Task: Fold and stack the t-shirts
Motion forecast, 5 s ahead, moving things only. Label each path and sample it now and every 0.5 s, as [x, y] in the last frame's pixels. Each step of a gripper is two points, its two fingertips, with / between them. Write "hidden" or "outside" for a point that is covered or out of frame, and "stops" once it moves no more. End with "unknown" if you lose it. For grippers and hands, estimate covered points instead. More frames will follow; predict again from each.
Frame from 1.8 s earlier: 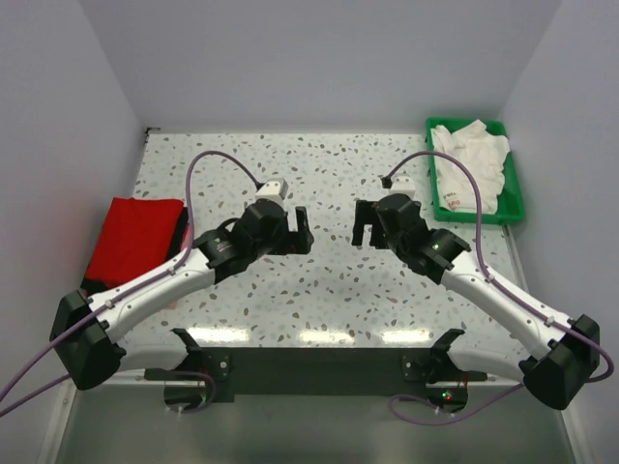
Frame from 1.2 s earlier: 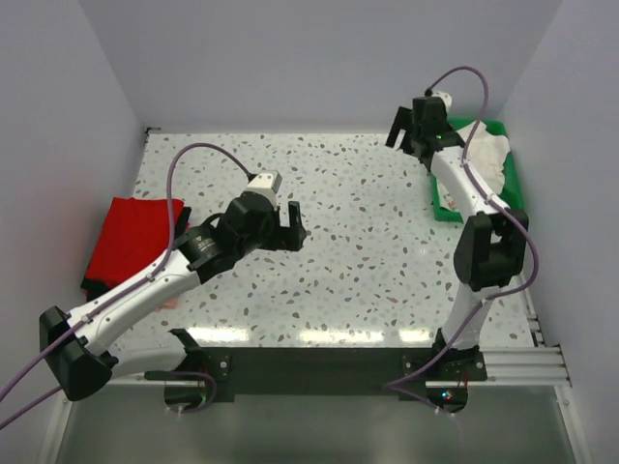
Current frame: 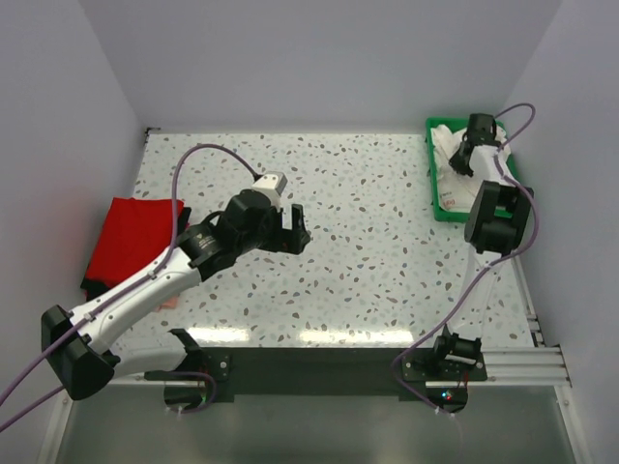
white t-shirt with red print: [470, 166] [469, 153] [356, 159] [310, 230] [324, 243] [321, 243] [321, 243] [321, 236] [323, 232] [308, 204] [305, 141]
robot's left gripper: [276, 231]/[308, 237] [262, 220]/[295, 223] [246, 215]/[279, 215] [240, 226]/[273, 221] [237, 279]/[264, 269] [240, 289]/[263, 279] [252, 281]/[260, 278] [246, 252]/[246, 251] [216, 204]/[217, 204] [197, 140]/[197, 140] [174, 45]/[174, 44]
robot's right gripper: [457, 169]/[457, 169] [477, 95]/[477, 95] [355, 102]/[355, 102] [368, 173]/[381, 177] [369, 252]/[390, 257] [382, 262]/[404, 268] [381, 271]/[400, 276] [391, 262]/[391, 262] [417, 213]/[417, 213] [423, 134]/[423, 134] [425, 38]/[425, 38]

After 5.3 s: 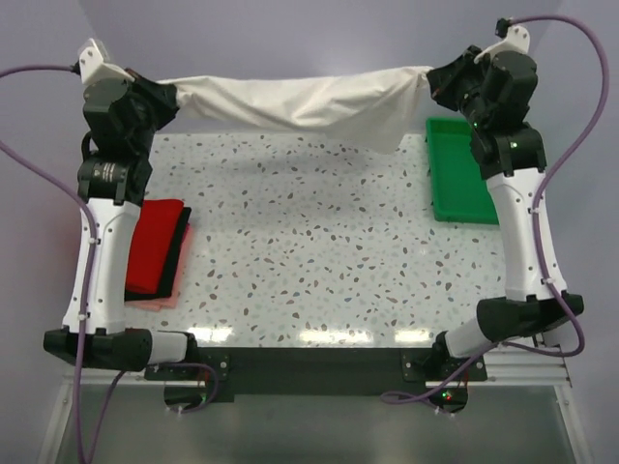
white t-shirt with red print: [307, 104] [324, 205] [324, 206] [324, 206] [324, 206] [324, 206] [323, 209] [322, 218] [323, 225] [322, 221] [322, 216]
robot's left gripper: [172, 88]/[173, 87] [210, 235]/[227, 219] [218, 265]/[231, 251] [216, 284]/[229, 269] [220, 280]/[227, 271] [225, 272]/[225, 272] [216, 259]/[216, 259] [203, 258]/[203, 258] [194, 273]/[194, 273] [210, 255]/[210, 255] [209, 244]/[209, 244]
robot's right gripper: [432, 73]/[432, 73] [394, 183]/[413, 195] [404, 235]/[423, 247] [413, 245]/[433, 258] [411, 260]/[428, 273] [412, 266]/[412, 266] [424, 248]/[424, 248] [442, 256]/[442, 256] [443, 279]/[443, 279] [422, 239]/[422, 239] [408, 206]/[408, 206]

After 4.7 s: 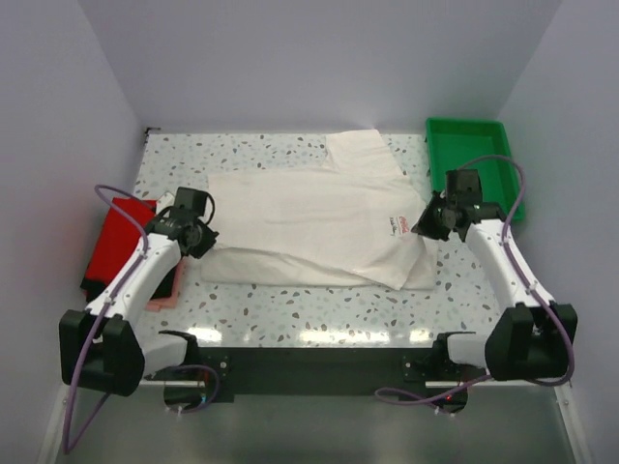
robot's left gripper: [210, 245]/[210, 245] [208, 244]/[208, 244] [200, 242]/[200, 242] [201, 242]/[201, 242] [202, 238]/[202, 238] [196, 236]/[213, 217] [204, 245]/[221, 226] stops
robot's right gripper: [415, 229]/[415, 229] [407, 201]/[407, 201] [405, 196]/[405, 196] [407, 193]/[407, 193] [401, 188]/[404, 190] [397, 195]/[410, 203] [383, 234]/[393, 239] [379, 236]/[387, 241] [379, 224]/[379, 224] [364, 192]/[364, 192] [348, 188]/[349, 188]

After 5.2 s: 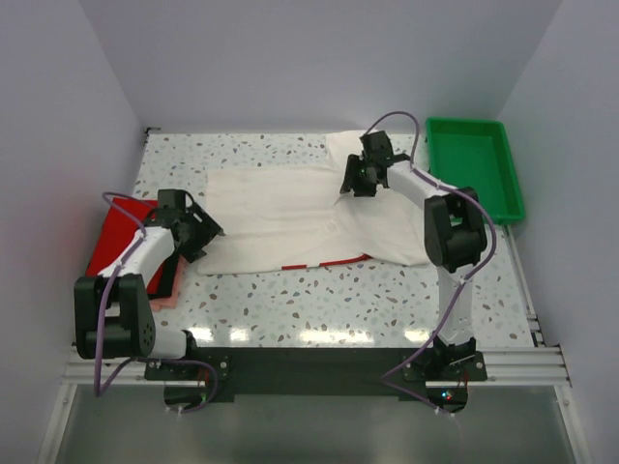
white t-shirt with red print: [320, 210] [320, 210] [320, 210] [320, 210] [319, 211] [320, 216] [320, 226] stops
robot's left gripper: [206, 252]/[222, 234] [196, 268]/[212, 249] [197, 288]/[210, 270] [202, 277]/[208, 270] [202, 270]/[202, 270] [197, 273]/[197, 273] [189, 268]/[203, 250] [192, 185]/[206, 173] [216, 180]/[227, 173] [219, 180]/[220, 179] [219, 181]/[219, 181]
robot's right gripper: [343, 191]/[355, 194] [391, 219]/[407, 227] [409, 256]/[424, 265] [411, 260]/[423, 267] [426, 253]/[426, 253] [431, 264]/[433, 265] [420, 249]/[438, 263] [391, 164]/[406, 169] [382, 147]/[396, 149] [382, 156]/[395, 158] [384, 160]/[395, 162]

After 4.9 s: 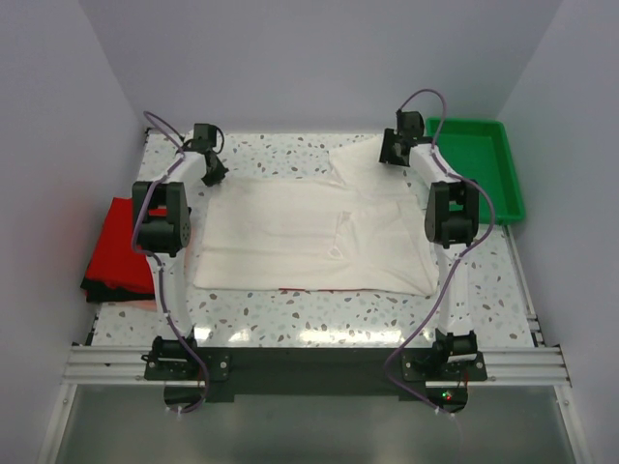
white t-shirt with red print: [320, 226] [320, 226] [320, 222] [319, 223] [318, 229] [318, 239] [318, 242] stops
robot's left gripper: [219, 181]/[219, 181] [219, 180]/[219, 180] [216, 174]/[216, 174] [211, 174]/[211, 174] [206, 175]/[206, 175] [205, 199]/[205, 199] [203, 215]/[203, 215] [194, 235]/[207, 219] [223, 217]/[235, 206] [230, 223]/[242, 213] [230, 226]/[242, 216]
robot's right gripper: [383, 160]/[396, 162] [389, 162]/[389, 162] [397, 144]/[397, 144] [402, 155]/[402, 155] [413, 170]/[413, 170] [415, 204]/[415, 204] [417, 219]/[417, 219] [409, 235]/[425, 242] [387, 206]/[406, 212] [367, 193]/[387, 195] [370, 198]/[374, 198]

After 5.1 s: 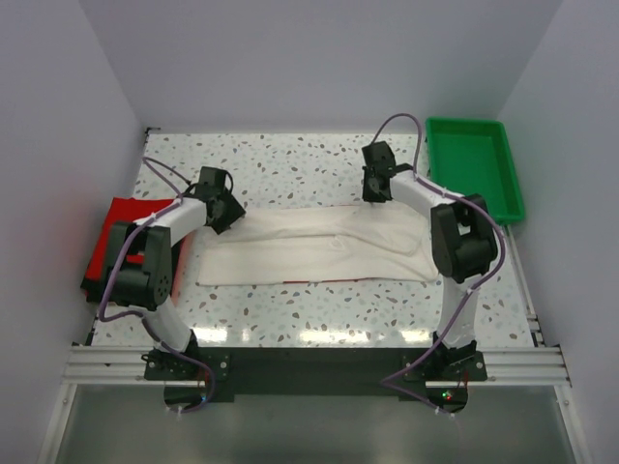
robot's left gripper: [230, 226]/[242, 216] [230, 232]/[242, 222] [230, 232]/[242, 222] [230, 231]/[242, 222] [229, 236]/[241, 227] [225, 239]/[237, 229] [218, 243]/[230, 231] [217, 245]/[223, 238] [220, 241]/[226, 234] [236, 236]/[247, 227] [302, 257]/[317, 256]
robot's right gripper: [371, 199]/[372, 199] [376, 200]/[379, 200] [364, 200]/[378, 201] [376, 204]/[376, 204] [383, 213]/[383, 213] [377, 240]/[377, 240] [364, 250]/[364, 250] [359, 257]/[359, 257] [352, 258]/[353, 259] [339, 262]/[342, 263] [385, 272]/[396, 276]

